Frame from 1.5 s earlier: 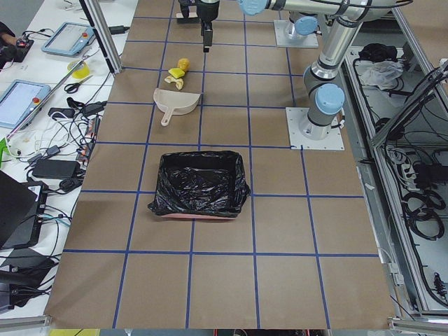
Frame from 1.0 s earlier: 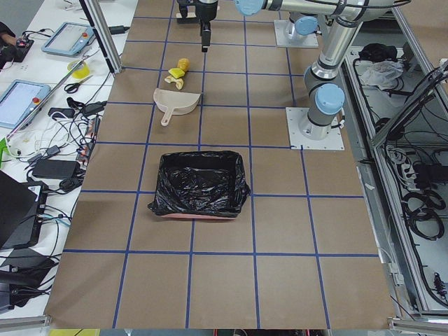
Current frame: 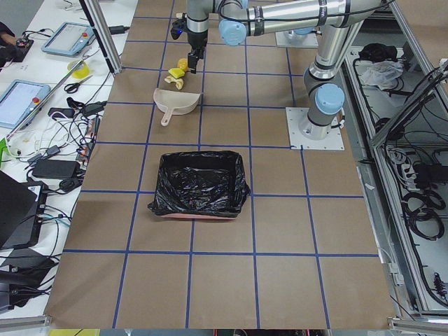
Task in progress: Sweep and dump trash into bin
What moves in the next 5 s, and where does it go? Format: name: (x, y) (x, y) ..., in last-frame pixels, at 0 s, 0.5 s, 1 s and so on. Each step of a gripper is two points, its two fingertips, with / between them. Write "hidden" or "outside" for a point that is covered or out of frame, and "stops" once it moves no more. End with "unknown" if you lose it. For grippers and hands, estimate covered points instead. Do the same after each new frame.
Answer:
robot's left gripper: (194, 73)/(200, 60) (175, 85)/(190, 77) (163, 96)/(182, 93) (159, 105)/(179, 103) (158, 106)/(177, 105) (153, 109)/(173, 110) (158, 115)/(176, 116) (162, 117)/(176, 117) (166, 118)/(172, 118) stops
robot's right gripper: outside outside outside (213, 5)/outside (210, 13)/(208, 6) (211, 16)/(209, 9) (212, 17)/(210, 11) (212, 18)/(211, 13) (212, 18)/(211, 13) (212, 16)/(211, 14) (209, 13)/(209, 11)

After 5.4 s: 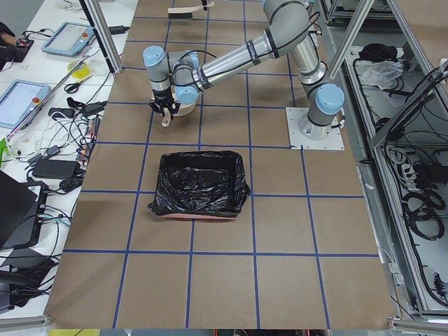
beige hand brush with black bristles: (188, 10) (189, 23) (191, 35) (192, 46) (194, 50) (195, 54) (193, 57) (192, 60) hidden hidden hidden
robot's right gripper: (205, 13)/(205, 11) (204, 27)/(204, 25) (206, 40)/(207, 38) (211, 50)/(211, 48) (213, 55)/(214, 52) (214, 59)/(215, 56) (211, 65)/(212, 62) (208, 72)/(209, 69) (205, 78)/(207, 75) (203, 84)/(205, 81) (203, 88)/(205, 86)

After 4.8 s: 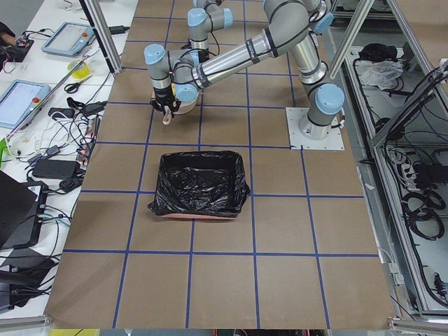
beige hand brush with black bristles: hidden hidden (192, 88) (192, 78) (191, 67) (190, 57) (190, 45) hidden hidden hidden hidden
robot's right gripper: (203, 87)/(205, 84) (204, 92)/(206, 89) (206, 94)/(207, 92) (205, 93)/(207, 90) (205, 82)/(207, 80) (206, 61)/(207, 58) (210, 45)/(211, 42) (208, 59)/(209, 56) (207, 75)/(208, 72) (205, 82)/(206, 79) (205, 89)/(207, 87)

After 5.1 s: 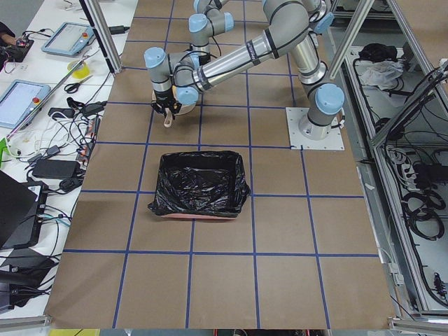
beige dustpan: (176, 104) (176, 104) (176, 104) (176, 104) (176, 96) (177, 88) (184, 102) (193, 125) (196, 151) (198, 177) (194, 188)
beige hand brush with black bristles: hidden hidden (191, 90) hidden hidden (178, 22) (181, 17) (185, 10) (187, 10) (188, 12) (189, 13)
orange-yellow toy potato: hidden hidden hidden hidden hidden hidden hidden (201, 119) (203, 137) (207, 159) (210, 174)
robot's left gripper: (167, 119)/(174, 119) (167, 119)/(174, 119) (167, 119)/(174, 119) (167, 119)/(174, 119) (167, 117)/(173, 116) (170, 102)/(177, 101) (177, 105)/(184, 103) (190, 147)/(198, 145) (187, 176)/(197, 175) (174, 202)/(186, 203) (169, 194)/(180, 195)
robot's right gripper: (206, 91)/(207, 88) (206, 96)/(208, 94) (205, 95)/(207, 92) (203, 88)/(205, 85) (200, 59)/(201, 56) (197, 31)/(197, 28) (200, 18)/(200, 15) (203, 11)/(204, 9) (204, 13)/(205, 11) stops

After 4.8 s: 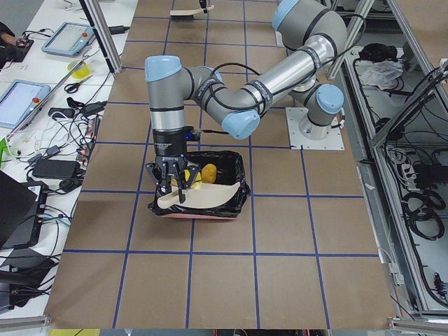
beige dustpan: (199, 195) (184, 174) (170, 153) (163, 135) (163, 120) (164, 106) (168, 106) (172, 105) (175, 104) stops
orange-yellow toy potato: (209, 174) (214, 174) (219, 175) stops
yellow and green sponge: (193, 176) (196, 175) (199, 174) stops
robot's left gripper: (171, 202)/(182, 203) (166, 185)/(176, 186) (147, 163)/(156, 165) (127, 120)/(134, 124) (132, 116)/(138, 120) (144, 117)/(151, 119) (153, 116)/(160, 117) (160, 117)/(167, 118) (164, 119)/(170, 119) (164, 119)/(174, 119) (165, 106)/(184, 103)
robot's right gripper: (206, 16)/(206, 14) (206, 17)/(206, 15) (206, 18)/(206, 13) (203, 9)/(204, 2) outside outside outside outside stops

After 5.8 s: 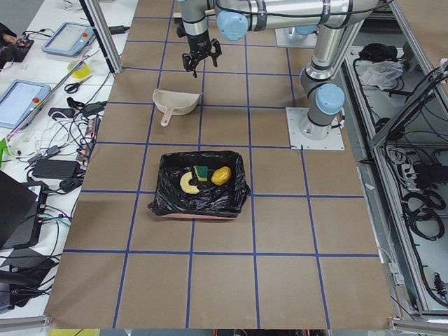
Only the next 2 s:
robot's left gripper: (196, 77)/(214, 68) (210, 75)/(222, 62) (203, 70)/(206, 56) (206, 63)/(207, 49) (207, 61)/(208, 47)

